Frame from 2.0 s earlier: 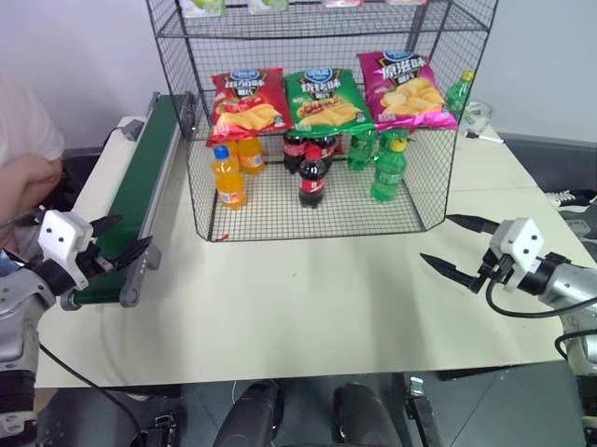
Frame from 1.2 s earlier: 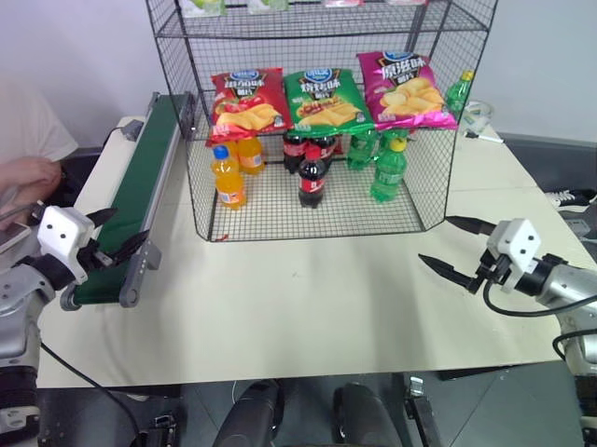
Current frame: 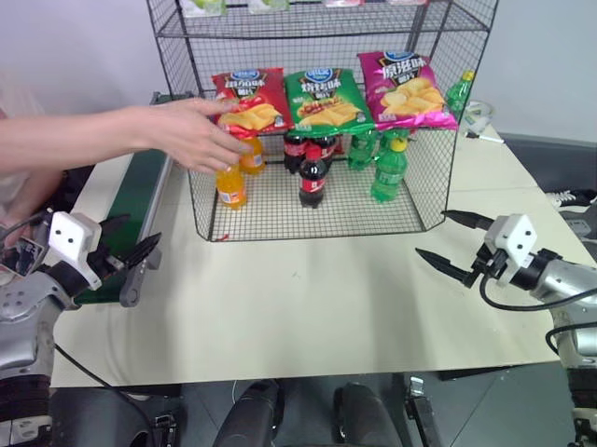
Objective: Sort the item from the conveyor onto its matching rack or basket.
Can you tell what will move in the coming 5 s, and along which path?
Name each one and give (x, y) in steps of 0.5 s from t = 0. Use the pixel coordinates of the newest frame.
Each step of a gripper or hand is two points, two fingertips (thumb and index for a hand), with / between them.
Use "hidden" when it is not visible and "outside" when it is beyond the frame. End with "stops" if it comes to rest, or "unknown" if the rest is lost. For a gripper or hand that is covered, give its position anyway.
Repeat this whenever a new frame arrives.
red potato chip bag: (249, 104) (56, 88) (152, 63) (158, 95) (158, 119) (151, 133) (146, 149) (140, 168) (130, 188) (120, 211) (112, 236)
left gripper: (132, 215)/(161, 233) (143, 220)/(172, 239) (141, 220)/(170, 237) (135, 224)/(165, 242) (124, 226)/(155, 244) (96, 221)/(132, 247) (90, 254)/(121, 282) (53, 294)/(81, 318) (67, 291)/(92, 315) (73, 287)/(99, 310) (78, 281)/(102, 304)
right gripper: (440, 212)/(414, 248) (437, 210)/(411, 246) (432, 212)/(408, 248) (426, 207)/(402, 244) (420, 208)/(397, 245) (379, 240)/(367, 284) (350, 254)/(347, 302) (343, 252)/(341, 299) stops
human hand on the right: (239, 103)/(252, 149) (13, 28)/(35, 48) (149, 77)/(157, 89) (84, 103)/(95, 116) outside outside (5, 192)/(10, 200) (8, 192)/(17, 201) (5, 195)/(11, 204) (7, 193)/(13, 202) (8, 192)/(15, 201)

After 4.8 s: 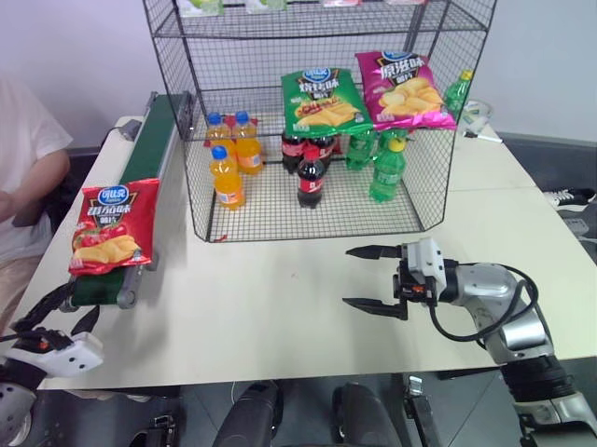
red potato chip bag: (115, 226) (108, 250) (99, 272) (103, 269) (107, 266) (153, 192) (207, 113) (229, 105) (233, 102) (237, 102) (241, 103)
left gripper: (75, 282)/(100, 305) (82, 279)/(106, 303) (86, 279)/(108, 305) (93, 274)/(106, 292) (100, 269)/(105, 279) (143, 184)/(146, 193) (199, 104)/(201, 112) (224, 103)/(226, 110) (225, 104)/(229, 112) (207, 115)/(227, 132) (175, 159)/(201, 178)
right gripper: (345, 252)/(341, 299) (347, 253)/(343, 299) (349, 254)/(344, 299) (351, 248)/(346, 292) (354, 242)/(347, 285) (372, 198)/(347, 235) (384, 165)/(344, 196) (383, 164)/(344, 196) (383, 164)/(344, 197) (387, 167)/(349, 200) (397, 180)/(362, 215)

